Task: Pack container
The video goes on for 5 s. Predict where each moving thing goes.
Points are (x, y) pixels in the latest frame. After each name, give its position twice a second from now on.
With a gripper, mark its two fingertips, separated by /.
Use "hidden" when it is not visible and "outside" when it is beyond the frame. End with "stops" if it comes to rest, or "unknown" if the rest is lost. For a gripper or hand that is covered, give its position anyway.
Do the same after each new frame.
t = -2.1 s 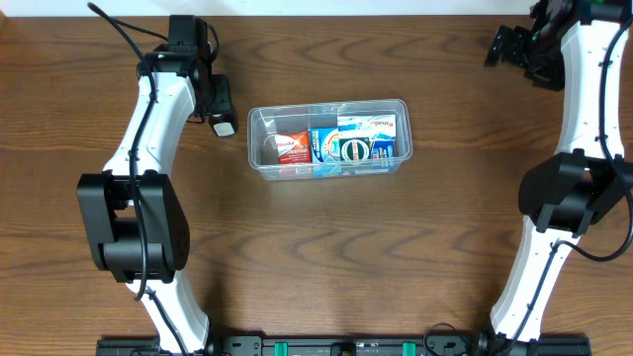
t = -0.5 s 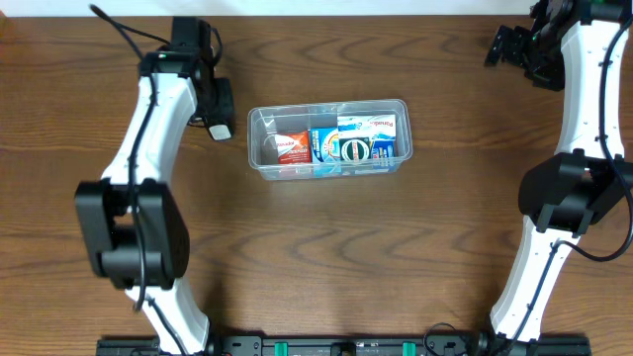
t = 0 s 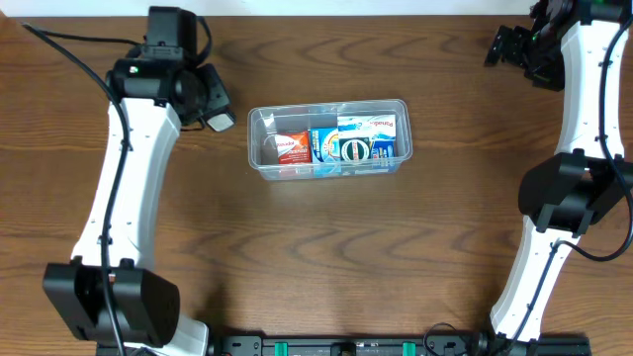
dark bottle with white cap: (214, 110) (255, 117) hidden hidden hidden hidden hidden hidden hidden hidden hidden
robot's left gripper: (199, 102)/(212, 97) (240, 111)/(250, 103) (262, 120)/(271, 111) (259, 130)/(266, 121) (255, 122)/(262, 112) (255, 124)/(262, 115) (248, 137)/(254, 127) (254, 129)/(260, 119) (250, 133)/(256, 123) (251, 139)/(256, 129) (244, 141)/(248, 130)

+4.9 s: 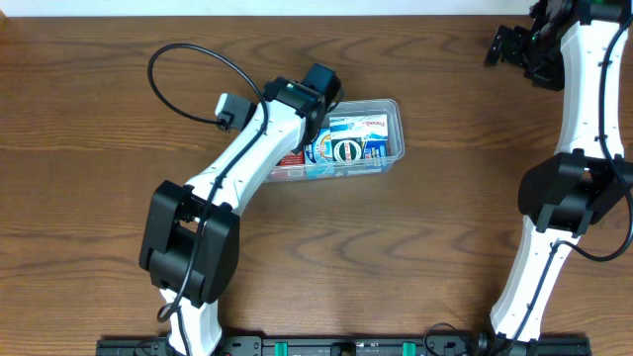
robot's left gripper: (247, 141)/(251, 130) (237, 142)/(241, 129) (236, 139)/(245, 114) (239, 112)/(261, 97) (242, 122)/(267, 119) (228, 115)/(248, 111) (238, 118)/(258, 116) (242, 112)/(262, 111) stops

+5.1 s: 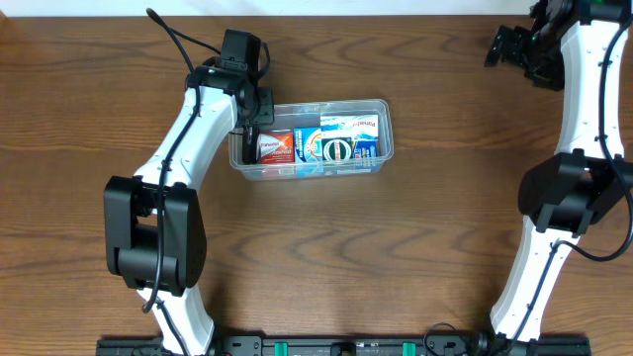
dark bottle with white cap: (250, 142) (250, 142) (249, 138) (248, 141) (247, 142) (247, 146) (246, 151) stops
robot's left gripper: (245, 112)/(264, 111) (248, 112)/(261, 112) (243, 111)/(257, 111) (240, 121)/(255, 120) (237, 120)/(251, 119) (237, 123)/(250, 122) (238, 139)/(255, 139) (234, 142)/(260, 141) (195, 91)/(232, 86) (109, 99)/(160, 79) (109, 100)/(160, 79)

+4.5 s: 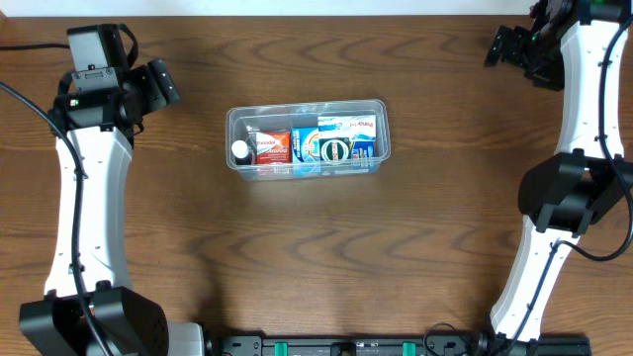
robot's right gripper: (488, 62)/(532, 81) (488, 62)/(532, 81) (488, 62)/(532, 81) (488, 62)/(532, 81) (488, 62)/(532, 81) (524, 16)/(588, 34) (625, 72)/outside (591, 141)/outside (530, 144)/(577, 166) (504, 170)/(558, 177) (486, 186)/(540, 192)

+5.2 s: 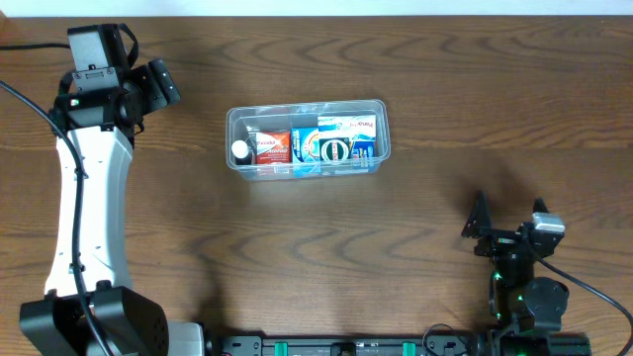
robot's left gripper: (109, 99)/(160, 79) (109, 99)/(160, 79) (109, 99)/(160, 79) (109, 99)/(160, 79) (109, 100)/(160, 80) (65, 95)/(127, 68) (26, 211)/(102, 178) (76, 251)/(140, 225) (103, 208)/(159, 189) (127, 203)/(176, 186) (140, 211)/(186, 193)

